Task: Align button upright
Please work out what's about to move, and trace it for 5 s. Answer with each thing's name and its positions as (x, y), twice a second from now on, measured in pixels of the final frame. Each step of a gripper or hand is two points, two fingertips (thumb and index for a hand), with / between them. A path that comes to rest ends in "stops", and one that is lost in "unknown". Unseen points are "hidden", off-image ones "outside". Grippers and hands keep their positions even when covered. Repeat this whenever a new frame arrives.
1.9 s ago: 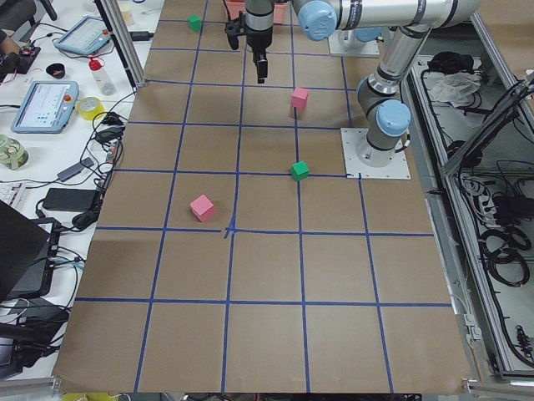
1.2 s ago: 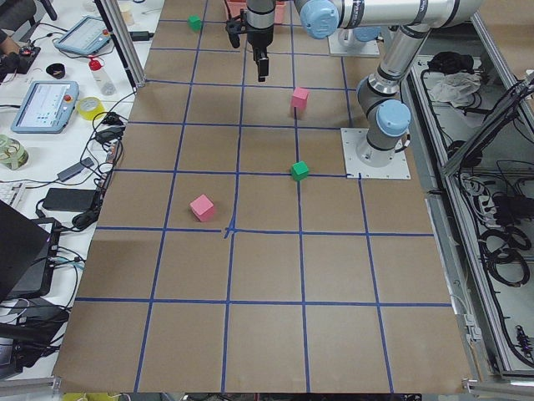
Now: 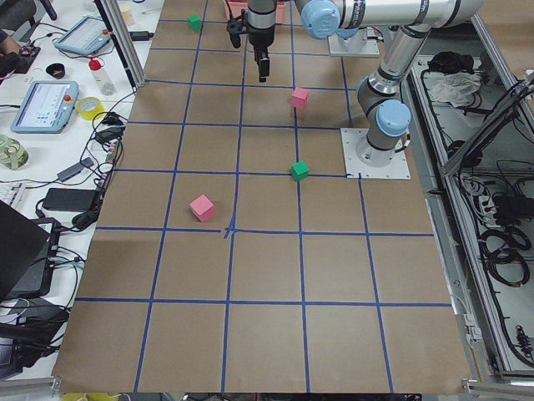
robot's left gripper: (263, 82)/(258, 63) (262, 81)/(258, 62) (263, 81)/(258, 62) (263, 82)/(259, 63) (263, 83)/(259, 64) (263, 82)/(258, 63) (264, 72)/(262, 53) (269, 70)/(268, 53) stops
robot's right gripper: outside outside (257, 2)/outside (257, 3)/outside (257, 4)/outside (257, 5)/outside (256, 7)/outside (256, 9)/(260, 0) stops

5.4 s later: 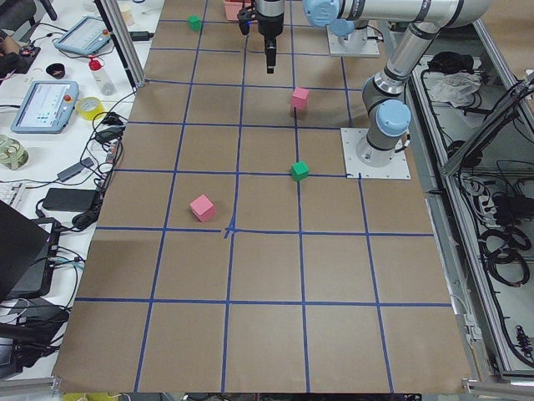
hand on the left: outside outside outside outside outside outside (486, 339)/(488, 347) (453, 239)/(455, 245) (426, 158)/(429, 163) outside outside
robot's right gripper: (256, 12)/(259, 3) (256, 14)/(258, 5) (256, 15)/(257, 6) (255, 16)/(256, 8) (255, 17)/(256, 9) (256, 18)/(256, 12) (256, 16)/(256, 12) (253, 2)/outside outside (238, 9)/(238, 4) (240, 46)/(241, 41)

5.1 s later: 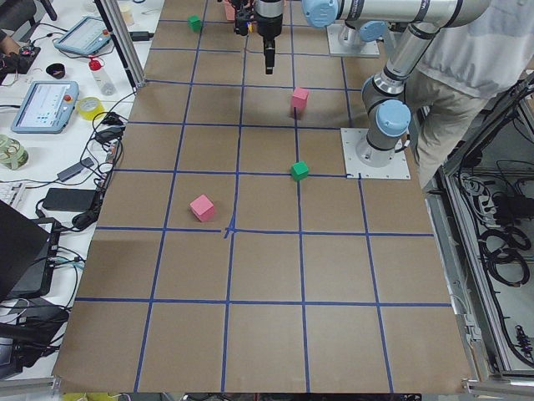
yellow-capped push button: (244, 29) (243, 61) (242, 83) (243, 85) stops
robot's left gripper: (269, 75)/(268, 58) (269, 75)/(268, 58) (269, 75)/(268, 58) (269, 75)/(268, 58) (269, 75)/(268, 59) (269, 75)/(268, 58) (269, 75)/(268, 58) (268, 75)/(268, 59) (266, 79)/(266, 62) (260, 88)/(261, 71) (249, 88)/(252, 71)
robot's right gripper: (240, 54)/(240, 49) (242, 84)/(242, 79) (242, 92)/(242, 87) (243, 91)/(243, 81) (240, 47)/(239, 36) outside outside stops

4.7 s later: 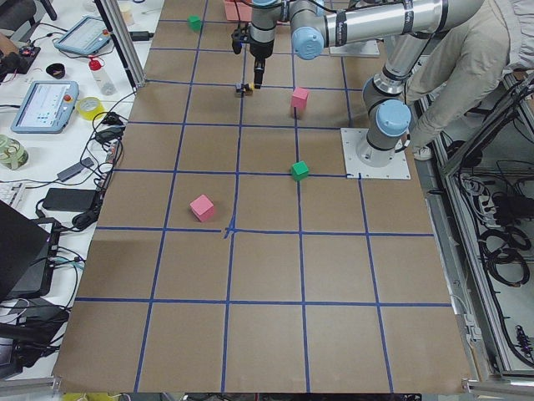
robot's left gripper: (256, 89)/(258, 71) (248, 86)/(250, 69) (253, 84)/(253, 67) (261, 86)/(259, 70) (256, 87)/(255, 72) (251, 93)/(252, 79) (248, 94)/(249, 82) (245, 87)/(245, 82) (248, 84)/(248, 79) (256, 78)/(251, 74) (256, 67)/(250, 65)

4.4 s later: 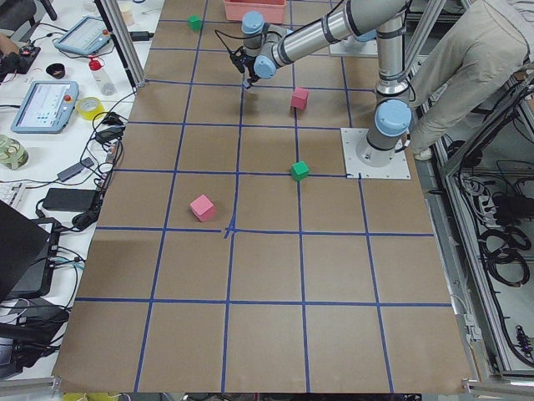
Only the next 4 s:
yellow-capped push button: (248, 83) hidden hidden hidden hidden hidden hidden hidden (260, 82)
robot's left gripper: (256, 80)/(251, 76) (256, 68)/(250, 65) (261, 73)/(254, 71) (262, 77)/(256, 76) (264, 79)/(258, 78) (266, 80)/(251, 77) (254, 84)/(236, 77) (240, 96)/(228, 81) (237, 84)/(235, 65)

